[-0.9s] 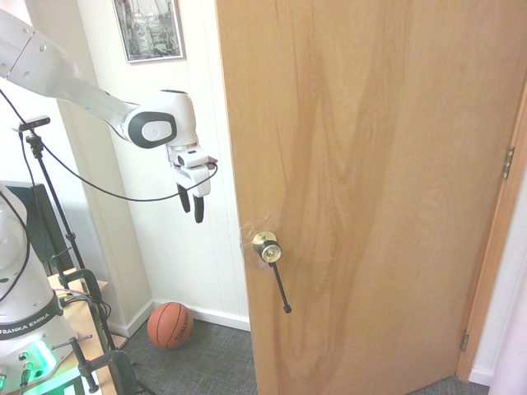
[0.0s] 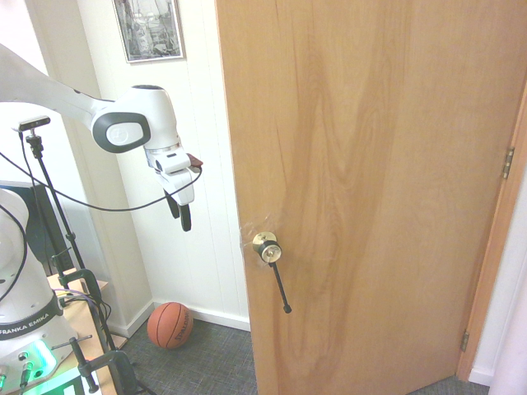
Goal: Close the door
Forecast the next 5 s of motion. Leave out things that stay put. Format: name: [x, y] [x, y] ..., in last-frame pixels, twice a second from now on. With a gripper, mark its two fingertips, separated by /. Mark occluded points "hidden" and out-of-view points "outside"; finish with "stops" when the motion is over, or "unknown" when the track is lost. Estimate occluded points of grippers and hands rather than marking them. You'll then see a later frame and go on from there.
wooden door: [368, 186] [368, 186] [368, 186] [368, 186] [368, 183] [374, 174] [378, 168] stops
gripper: [189, 229]/[179, 217] [197, 248]/[193, 229] [247, 243]/[245, 217] [290, 220]/[283, 194] [292, 202]/[278, 182] [199, 171]/[187, 160] [230, 167]/[218, 156] [246, 161]/[233, 151] [255, 145]/[241, 133] [262, 139]/[255, 133] [265, 132]/[263, 130]

